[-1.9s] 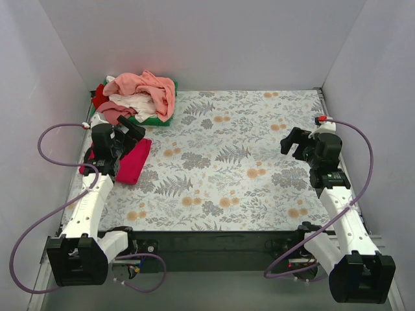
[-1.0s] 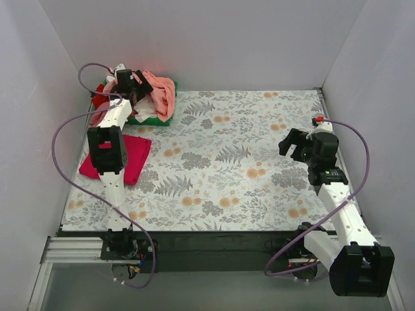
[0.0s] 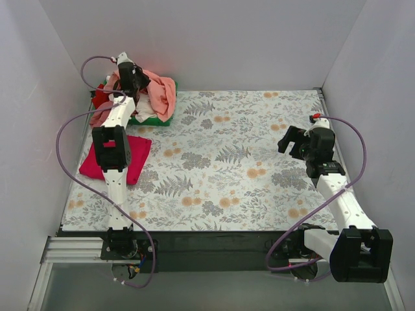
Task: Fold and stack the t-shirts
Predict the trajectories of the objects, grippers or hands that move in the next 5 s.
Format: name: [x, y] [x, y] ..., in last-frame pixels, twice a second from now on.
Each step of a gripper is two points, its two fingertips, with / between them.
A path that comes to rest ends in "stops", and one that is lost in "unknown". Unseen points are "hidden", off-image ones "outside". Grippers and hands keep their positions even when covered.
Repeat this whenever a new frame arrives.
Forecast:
salmon pink t-shirt: [147, 90] [152, 80] [213, 121] [243, 165] [245, 174] [245, 174] [244, 174] [224, 172] [222, 172] [221, 172] [222, 168]
robot's left gripper: [148, 77]/[149, 76] [138, 17]/[139, 16] [209, 40]/[209, 41] [186, 111]/[201, 104] [186, 163]/[203, 159] [190, 186]/[204, 184] [187, 178]/[189, 178] [144, 158]/[145, 157] [144, 161]/[145, 160] [146, 161]/[147, 160] [146, 149]/[147, 148]
robot's right gripper: [280, 142]/[299, 147] [282, 137]/[302, 140] [284, 138]/[305, 140] [286, 142]/[307, 146] [279, 159]/[298, 166] [280, 161]/[300, 168] [278, 162]/[297, 168] [256, 185]/[277, 185] [281, 186]/[300, 193] [278, 189]/[285, 192] [288, 169]/[288, 169]

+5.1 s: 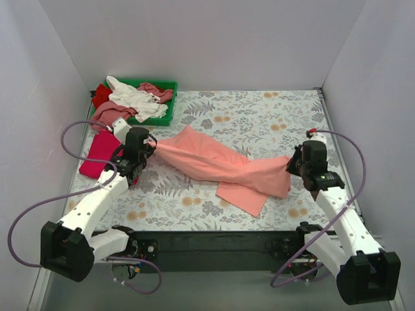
salmon pink t-shirt: [222, 168] [232, 121] [243, 134] [238, 161] [237, 161] [237, 161] [237, 161] [237, 161] [237, 159] [237, 156] [242, 145]
robot's left gripper: [145, 145]/[147, 144] [129, 89]/[131, 89] [122, 72]/[123, 71] [170, 109]/[187, 102] [166, 120]/[185, 111] [164, 184]/[183, 173] [163, 203]/[177, 194] [170, 195]/[171, 194] [167, 188]/[168, 187] [167, 184]/[168, 183] [170, 162]/[172, 161]
robot's right gripper: [290, 163]/[290, 163] [349, 95]/[349, 95] [383, 89]/[383, 89] [310, 132]/[323, 137] [309, 128]/[330, 138] [298, 155]/[316, 167] [296, 159]/[314, 171] [296, 163]/[315, 175] [285, 190]/[301, 205] [289, 193]/[290, 194] [301, 164]/[301, 164]

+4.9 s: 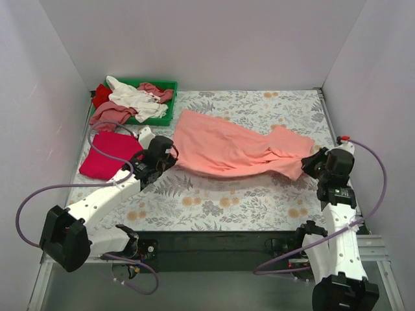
salmon pink t-shirt: [237, 149] [265, 124] [268, 121] [249, 148] [235, 161] [234, 165] [234, 167] [231, 173] [237, 162] [262, 125] [272, 141]
robot's left gripper: [171, 158]/[172, 157] [157, 90]/[159, 89] [107, 55]/[108, 54] [126, 53]/[128, 52] [171, 111]/[172, 111] [178, 108]/[179, 107] [176, 112]/[177, 111] [173, 118]/[174, 118] [167, 111]/[169, 110] [139, 68]/[140, 67] [132, 79]/[133, 80]
robot's right gripper: [304, 159]/[304, 159] [367, 90]/[367, 90] outside [394, 55]/[394, 55] [289, 107]/[289, 107] [276, 111]/[276, 111] [283, 113]/[283, 113] [283, 139]/[283, 139] [298, 133]/[298, 133] [381, 66]/[381, 66] outside

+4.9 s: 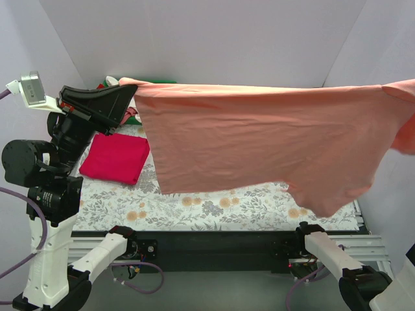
salmon pink t-shirt: [276, 137] [255, 162] [250, 166] [250, 165] [249, 169] [247, 170] stops
robot's left gripper: [134, 80]/[135, 81] [171, 92]/[172, 91] [182, 117]/[184, 116] [185, 109]/[186, 109] [180, 121]/[181, 120] [173, 130]/[178, 127] [172, 125]/[188, 116] [180, 133]/[195, 124] stops
robot's right gripper: outside [339, 70]/[339, 70] [293, 105]/[293, 105] [292, 110]/[292, 110] [294, 136]/[294, 136] [286, 156]/[296, 159] [298, 143]/[310, 147] [302, 145]/[304, 145] [307, 149]/[307, 149] [310, 146]/[312, 147] [301, 158]/[310, 162]

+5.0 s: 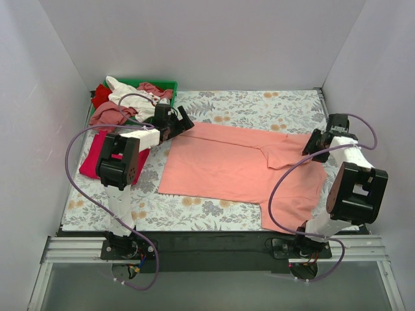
salmon pink t-shirt: [246, 171] [246, 171] [246, 172] [246, 172] [246, 172] [248, 168] [252, 163] [254, 161] stops
robot's left gripper: [177, 133]/[193, 125] [176, 134]/[193, 126] [176, 134]/[192, 126] [175, 135]/[192, 127] [174, 135]/[191, 127] [173, 135]/[190, 127] [175, 131]/[192, 122] [173, 141]/[191, 132] [163, 191]/[180, 179] [169, 189]/[177, 182] [173, 186]/[174, 185]
robot's right gripper: [303, 154]/[312, 159] [297, 158]/[304, 162] [303, 157]/[303, 157] [304, 163]/[317, 169] [292, 143]/[310, 150] [287, 133]/[304, 140] [297, 118]/[314, 125] [321, 119]/[341, 133] [298, 160]/[315, 174] [293, 170]/[309, 183] [282, 192]/[297, 206]

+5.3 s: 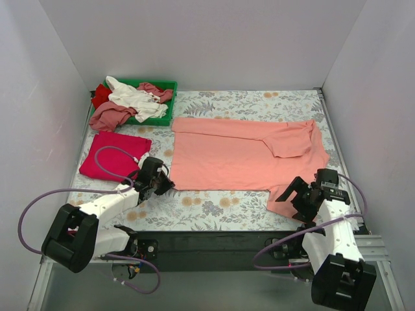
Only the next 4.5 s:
salmon pink t-shirt: [254, 161] [254, 161] [254, 161] [253, 159] [249, 152] [249, 145] [250, 142] stops
robot's left gripper: [173, 185]/[174, 184] [172, 181]/[173, 181] [171, 181]/[172, 180] [171, 180]/[172, 179] [175, 169]/[176, 168] [173, 154]/[175, 153] [174, 140]/[175, 139] [170, 139]/[176, 135] [169, 138]/[184, 127] [182, 146]/[198, 137]
robot's right gripper: [277, 200]/[293, 215] [284, 205]/[297, 217] [284, 210]/[296, 219] [292, 208]/[292, 208] [297, 167]/[297, 167] [293, 140]/[293, 140] [293, 131]/[293, 131] [289, 125]/[291, 126] [279, 125]/[295, 134] [268, 126]/[283, 133]

